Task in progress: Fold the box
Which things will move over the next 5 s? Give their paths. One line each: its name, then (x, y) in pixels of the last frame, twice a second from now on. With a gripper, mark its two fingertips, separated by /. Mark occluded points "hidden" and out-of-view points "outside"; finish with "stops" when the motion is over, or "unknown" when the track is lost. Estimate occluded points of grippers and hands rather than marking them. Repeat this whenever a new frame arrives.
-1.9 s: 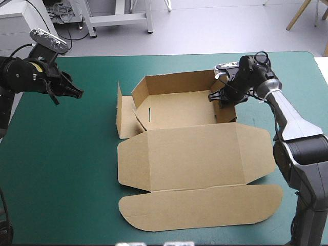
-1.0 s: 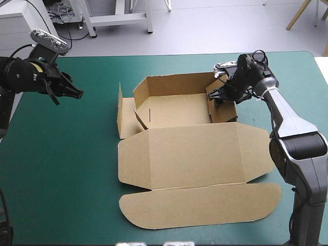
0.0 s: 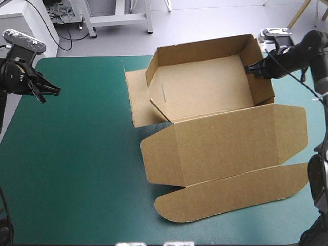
brown cardboard box: (219, 127) (223, 121) (224, 119) (224, 118) (217, 118) (213, 116) (215, 116) (218, 116) (216, 111) (212, 100) (200, 88)
left gripper: (47, 91)/(44, 87) (65, 120)/(62, 118) (84, 125)/(81, 125) (104, 116)/(101, 118) (115, 111)/(112, 112) (127, 101)/(124, 101) (137, 88)/(135, 84) (148, 85)/(145, 78) (158, 80)/(152, 72) (167, 71)/(158, 64) (155, 55)/(147, 56)
right gripper: (257, 75)/(263, 73) (262, 66)/(271, 66) (265, 62)/(275, 64) (266, 62)/(277, 63) (264, 60)/(274, 61) (262, 58)/(272, 59) (261, 58)/(272, 59) (261, 58)/(272, 59) (258, 55)/(268, 56) (250, 48)/(259, 48) (230, 38)/(238, 37)

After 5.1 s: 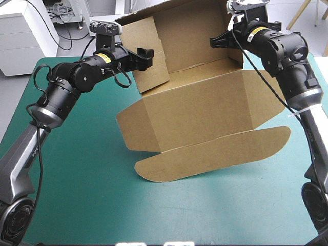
brown cardboard box: (199, 86) (199, 84) (192, 120) (184, 149) (177, 160) (174, 157) stops
left gripper: (153, 53)/(145, 55) (143, 46)/(136, 49) (140, 72)/(133, 74) (138, 99)/(129, 97) (139, 116)/(127, 110) (143, 112)/(119, 106) (140, 97)/(117, 91) (114, 95)/(110, 83) (100, 124)/(101, 110) (95, 164)/(89, 152) (94, 174)/(90, 165)
right gripper: (228, 37)/(235, 36) (235, 35)/(242, 34) (226, 65)/(233, 64) (215, 91)/(221, 90) (208, 106)/(214, 104) (200, 108)/(224, 105) (202, 93)/(226, 88) (210, 82)/(233, 78) (208, 88)/(230, 83) (202, 98)/(223, 94) (207, 104)/(214, 102)

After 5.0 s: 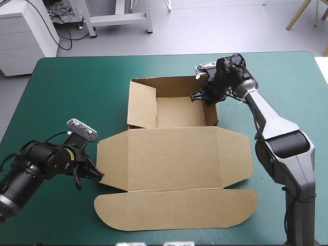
brown cardboard box: (175, 157) (191, 156) (227, 146) (264, 135) (281, 132) stops
left gripper: (94, 174)/(90, 166) (93, 173)/(89, 164) (93, 173)/(88, 165) (92, 173)/(88, 165) (92, 173)/(88, 165) (92, 173)/(88, 165) (92, 173)/(88, 165) (92, 173)/(87, 164) (87, 181)/(80, 164) (82, 196)/(74, 174) (79, 212)/(72, 186)
right gripper: (207, 104)/(214, 102) (214, 97)/(220, 95) (260, 97)/(264, 97) (308, 98)/(309, 99) (327, 97)/(327, 100) (327, 85)/(327, 92) outside outside (301, 87)/(309, 85) (270, 139)/(275, 125) (258, 184)/(264, 161)

